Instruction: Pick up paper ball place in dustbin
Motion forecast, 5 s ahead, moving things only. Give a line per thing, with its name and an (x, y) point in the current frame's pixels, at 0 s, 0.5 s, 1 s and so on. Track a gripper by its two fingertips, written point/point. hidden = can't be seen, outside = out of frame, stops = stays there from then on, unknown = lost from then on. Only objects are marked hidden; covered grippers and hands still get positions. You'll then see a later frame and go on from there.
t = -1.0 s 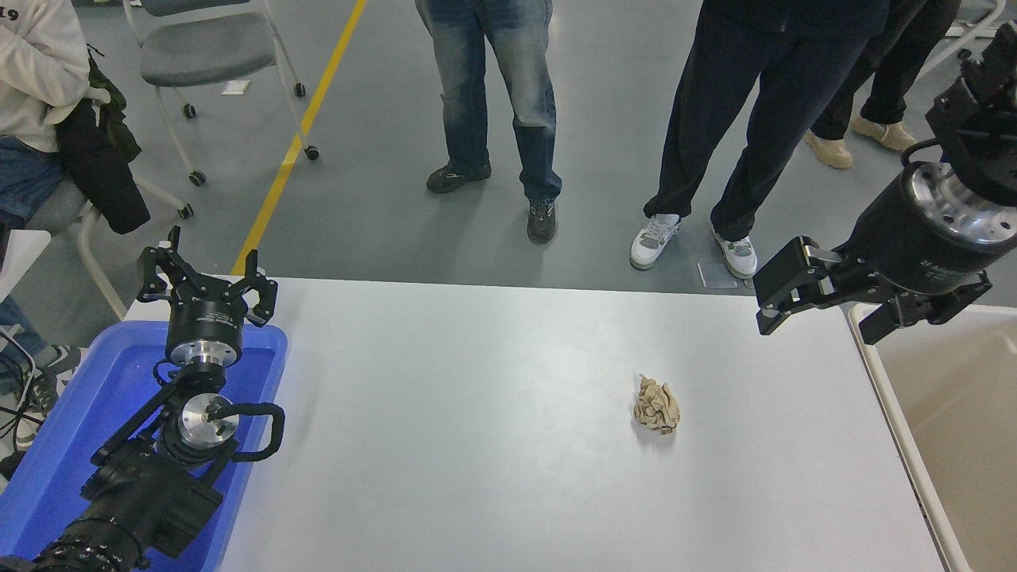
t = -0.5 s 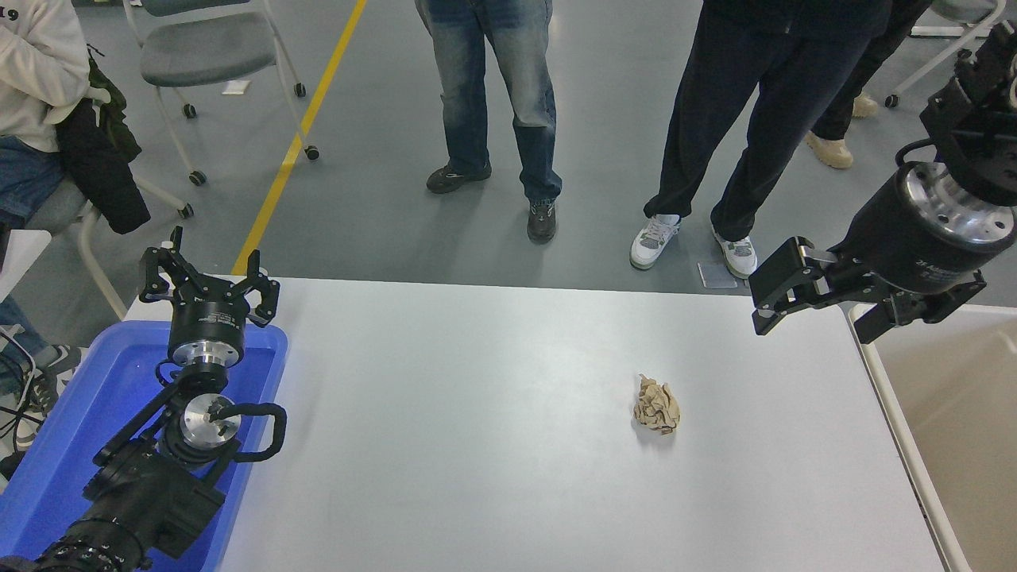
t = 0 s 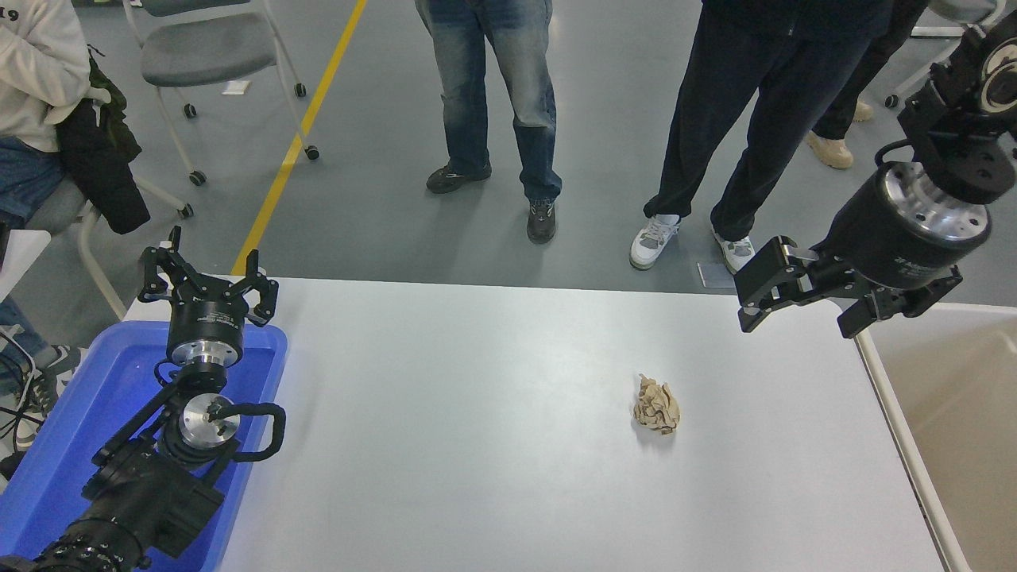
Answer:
crumpled brown paper ball: (656, 407) (656, 407) (656, 407) (656, 407) (656, 407) (656, 407) (656, 408) (657, 408) (669, 397) (733, 328) (791, 259)
robot's right gripper: (749, 323)/(841, 329) (706, 300)/(789, 302) (683, 314)/(755, 313) (646, 351)/(709, 347) (632, 378)/(691, 376) (633, 392)/(692, 390) (643, 400)/(680, 398) (663, 407)/(663, 407) (680, 390)/(680, 390) (742, 317)/(742, 317) (802, 248)/(802, 248)

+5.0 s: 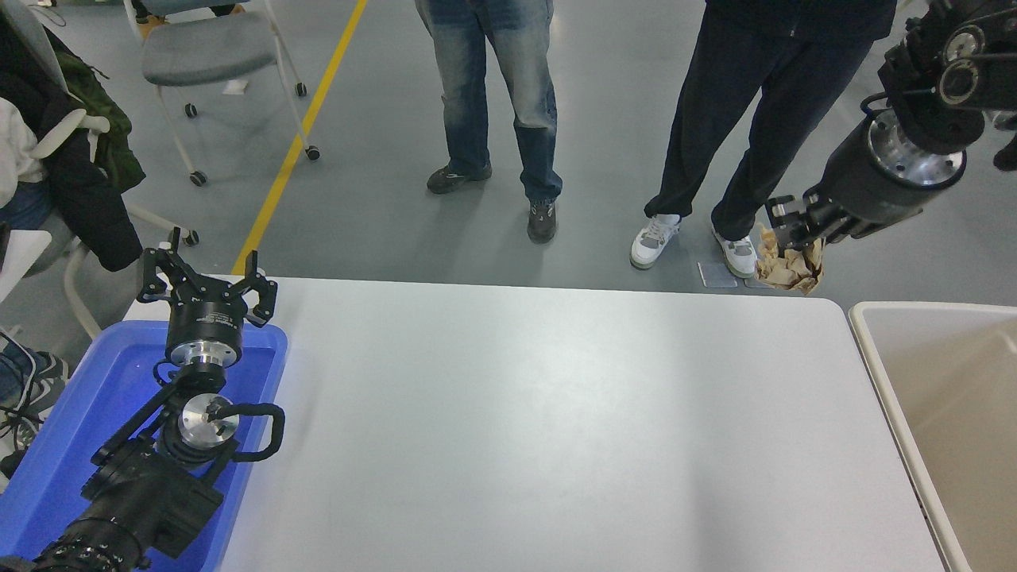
crumpled brown paper ball: (790, 261) (861, 175) hidden hidden hidden (1012, 423) hidden hidden hidden hidden hidden
robot's right gripper: (801, 249)/(801, 249) (910, 144)/(910, 144) outside outside outside outside outside outside (930, 234)/(926, 297) (779, 154)/(759, 217) (663, 151)/(631, 211)

